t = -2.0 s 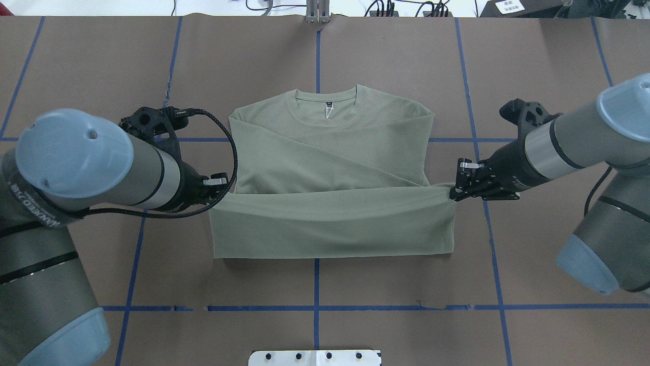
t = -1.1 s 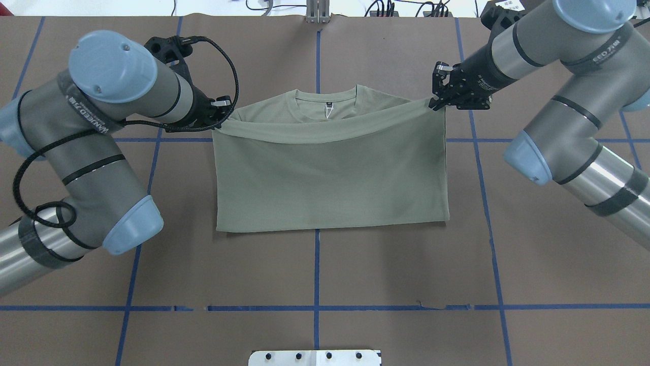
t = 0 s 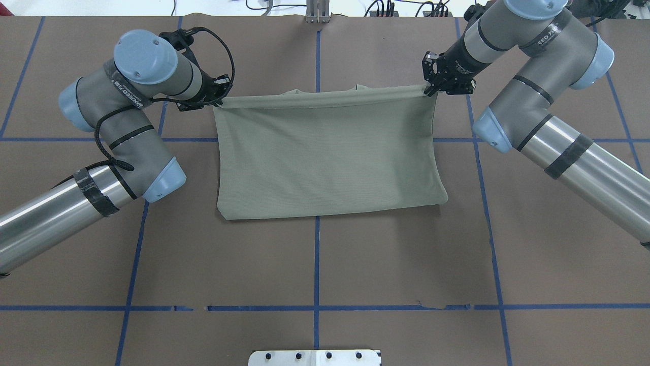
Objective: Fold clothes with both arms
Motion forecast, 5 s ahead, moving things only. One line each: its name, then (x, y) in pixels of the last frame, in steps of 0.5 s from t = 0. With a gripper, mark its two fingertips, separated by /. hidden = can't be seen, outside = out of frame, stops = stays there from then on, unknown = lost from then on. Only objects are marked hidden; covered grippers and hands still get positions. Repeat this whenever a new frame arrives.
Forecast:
olive green shirt: (328, 153) (330, 153) (331, 153) (331, 153) (332, 154) (332, 155) (332, 155) (332, 155) (332, 155) (335, 157) (365, 199)
robot's left gripper: (217, 102)/(219, 101) (225, 98)/(227, 97) (227, 97)/(229, 96) (223, 99)/(237, 92) (214, 101)/(246, 85) (216, 99)/(248, 82) stops
robot's right gripper: (426, 92)/(428, 93) (421, 88)/(423, 89) (421, 86)/(422, 87) (414, 83)/(427, 91) (409, 90)/(439, 106) (418, 152)/(450, 166) (422, 182)/(454, 194) (421, 189)/(452, 201) (424, 194)/(437, 199) (438, 200)/(441, 201) (466, 258)/(469, 259)

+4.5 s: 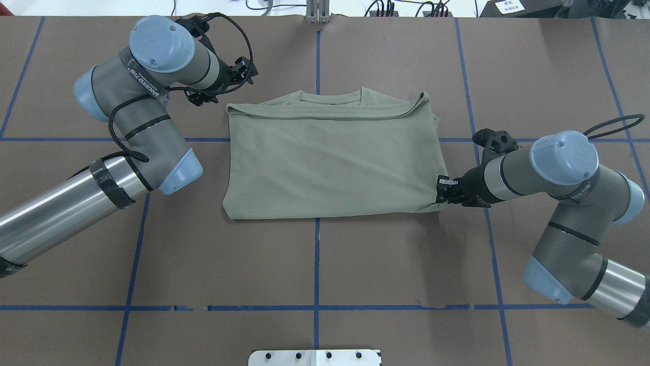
olive green shirt: (335, 157) (365, 200) (395, 243) (409, 262) (409, 262) (409, 262) (409, 262) (409, 262) (409, 262) (409, 263) (400, 255)
robot's left gripper: (217, 98)/(249, 81) (220, 97)/(253, 80) (221, 103)/(254, 85) (225, 107)/(258, 90) (240, 155)/(274, 140) (267, 238)/(300, 218) (274, 251)/(303, 229) (273, 250)/(301, 229) (278, 250)/(302, 232) (289, 248)/(294, 245) (284, 225)/(286, 223)
robot's right gripper: (439, 201)/(441, 202) (466, 260)/(469, 260) (480, 340)/(483, 341) outside (464, 286)/(501, 295) (483, 207)/(517, 223) (487, 196)/(521, 213) (489, 194)/(522, 212) (490, 193)/(524, 211) (492, 191)/(526, 209) (494, 189)/(527, 207)

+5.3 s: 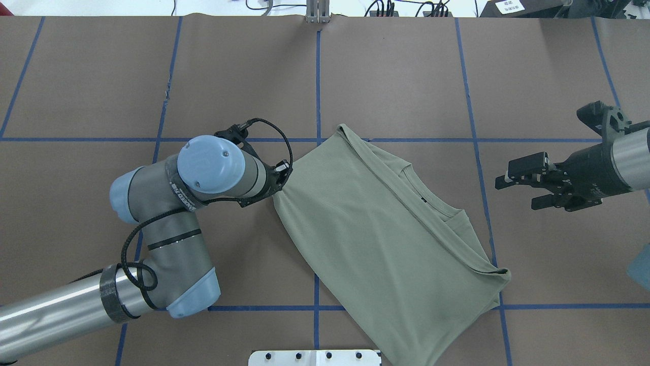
olive green shirt: (388, 242) (361, 218) (339, 191) (328, 160) (324, 151) stops
robot's left gripper: (275, 189)/(278, 187) (262, 144)/(264, 142) (264, 102)/(266, 101) (275, 61)/(277, 60) (271, 53)/(284, 47) (255, 56)/(286, 41) (219, 90)/(253, 76) (213, 122)/(250, 110) (216, 132)/(253, 120) (219, 136)/(255, 125) (220, 138)/(257, 126)
robot's right gripper: (496, 185)/(530, 204) (501, 175)/(534, 194) (501, 168)/(534, 188) (496, 162)/(528, 182) (494, 161)/(526, 180) (476, 166)/(510, 184) (417, 170)/(457, 178) (362, 187)/(402, 183) (359, 212)/(395, 202) (368, 219)/(403, 207) (375, 221)/(410, 209)

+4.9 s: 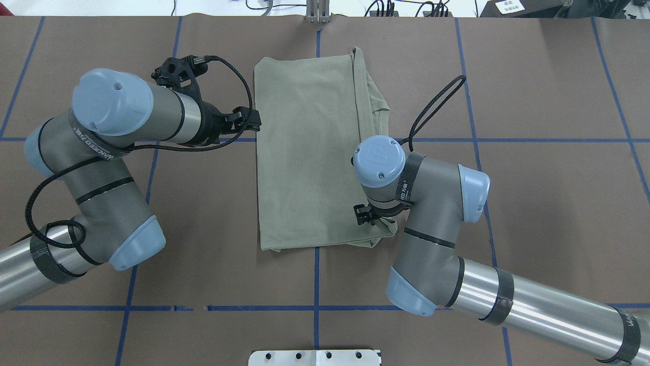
robot's left gripper: (220, 138)/(257, 126) (225, 142)/(262, 131) (230, 146)/(267, 134) (231, 146)/(268, 134) (231, 142)/(268, 130) (235, 137)/(273, 124) (236, 135)/(274, 123) (237, 134)/(276, 121) (238, 133)/(276, 121) (236, 131)/(275, 119) (239, 160)/(277, 144)
robot's right gripper: (374, 221)/(409, 209) (387, 216)/(422, 204) (414, 202)/(451, 190) (395, 178)/(432, 167) (368, 160)/(402, 149) (363, 148)/(395, 137) (369, 140)/(401, 128) (374, 136)/(406, 124) (395, 129)/(426, 117) (394, 115)/(426, 103) (382, 114)/(416, 104)

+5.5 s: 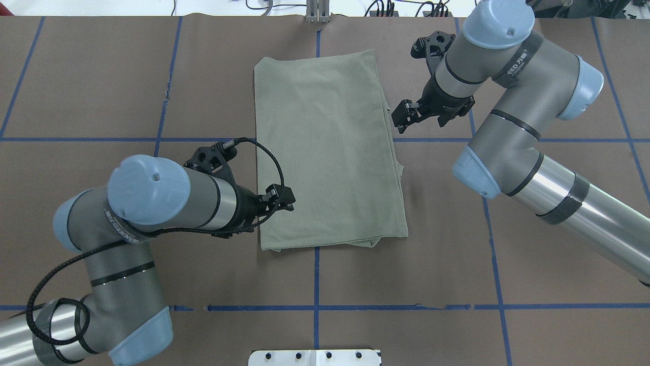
robot's left gripper: (254, 226)/(290, 207) (254, 257)/(288, 234) (255, 247)/(286, 225) (259, 246)/(286, 225) (264, 242)/(285, 227) (263, 237)/(282, 223) (266, 237)/(281, 227) (271, 237)/(275, 234) (276, 238)/(278, 237) stops
robot's right gripper: (401, 130)/(438, 124) (405, 135)/(443, 132) (405, 135)/(443, 132) (405, 135)/(443, 132) (405, 134)/(443, 132) (405, 134)/(443, 132) (406, 135)/(444, 132) (407, 135)/(445, 133) (398, 142)/(437, 143) (371, 185)/(411, 194) (369, 224)/(407, 240)

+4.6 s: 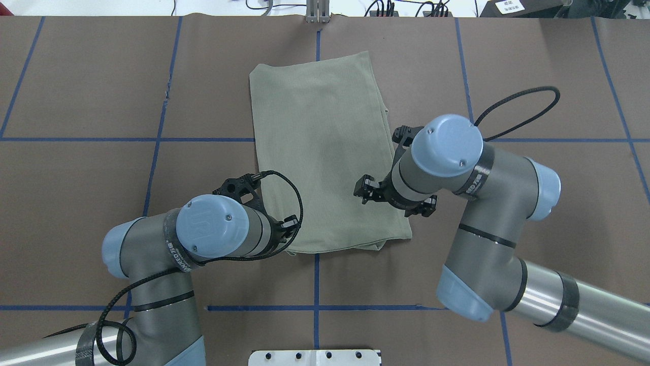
olive green shirt: (325, 157) (325, 157) (325, 157) (325, 157) (325, 157) (325, 157) (325, 157) (326, 159) (325, 160) (323, 162) (320, 203)
robot's left gripper: (280, 239)/(283, 237) (281, 239)/(283, 237) (282, 238)/(284, 237) (282, 238)/(285, 237) (283, 238)/(285, 236) (282, 238)/(285, 237) (282, 238)/(285, 237) (282, 238)/(284, 237) (282, 238)/(284, 237) (277, 246)/(279, 245) (280, 295)/(283, 294)
robot's right gripper: (367, 199)/(406, 210) (369, 229)/(406, 246) (367, 233)/(402, 250) (367, 234)/(402, 252) (368, 235)/(401, 252) (369, 236)/(402, 253) (373, 240)/(396, 251) (377, 243)/(390, 249) (379, 240)/(380, 241) (377, 243)/(378, 244) (361, 287)/(362, 288)

